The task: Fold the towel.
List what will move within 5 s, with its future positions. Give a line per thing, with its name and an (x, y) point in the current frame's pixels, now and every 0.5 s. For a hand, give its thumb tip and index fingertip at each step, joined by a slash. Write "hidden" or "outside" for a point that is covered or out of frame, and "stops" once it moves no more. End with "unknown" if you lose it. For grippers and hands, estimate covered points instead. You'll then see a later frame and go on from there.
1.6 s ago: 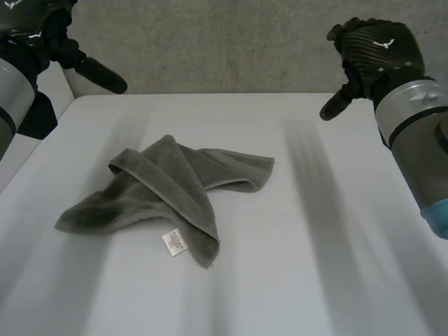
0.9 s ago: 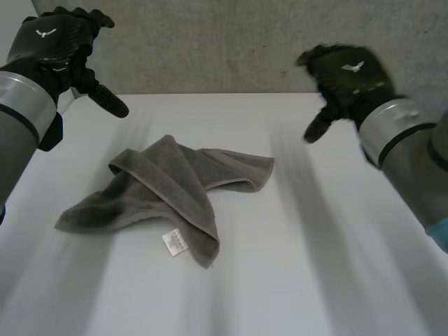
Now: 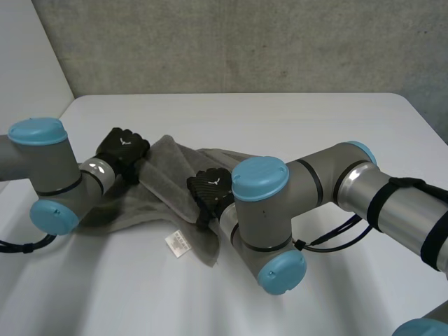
gray towel: (170, 191) (197, 199) (225, 207) (247, 212) (248, 211) (245, 203) (236, 186) (227, 169) (222, 161) (220, 167) (217, 168)
left hand: (135, 181)/(146, 154) (162, 186)/(169, 158) (188, 190)/(192, 163) (205, 199)/(207, 168) (186, 222)/(186, 175) (169, 228)/(170, 177) (158, 209)/(160, 172) (146, 189)/(150, 167) (134, 182)/(140, 169) (127, 198)/(132, 172) (117, 210)/(122, 177)
right hand: (201, 225)/(193, 193) (236, 207)/(223, 178) (272, 188)/(254, 163) (305, 174)/(286, 151) (330, 174)/(320, 154) (342, 176)/(335, 157) (333, 182)/(323, 160) (325, 187)/(310, 163) (319, 196)/(305, 173) (311, 217)/(302, 185) (312, 214)/(305, 187)

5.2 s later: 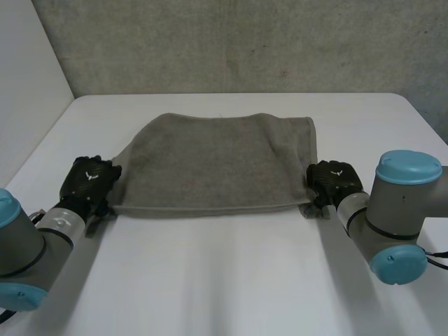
gray towel: (216, 167) (231, 150) (245, 134) (222, 52) (213, 99) (226, 148) (247, 191) (246, 167) (244, 175) (252, 178) (259, 181)
left hand: (112, 212)/(117, 181) (92, 153)/(93, 129) (71, 94)/(69, 77) outside (120, 131)/(121, 119) (85, 143)/(84, 133) (118, 152)/(116, 141) (128, 142)/(131, 132) (137, 147)/(143, 94) (132, 155)/(138, 101) (128, 164)/(132, 108)
right hand: (316, 206)/(310, 187) (353, 137)/(344, 113) (389, 69)/(377, 40) outside (333, 136)/(314, 114) (382, 142)/(366, 118) (367, 176)/(349, 159) (341, 134)/(330, 118) (337, 120)/(327, 71) (337, 119)/(327, 74) (338, 117)/(327, 78)

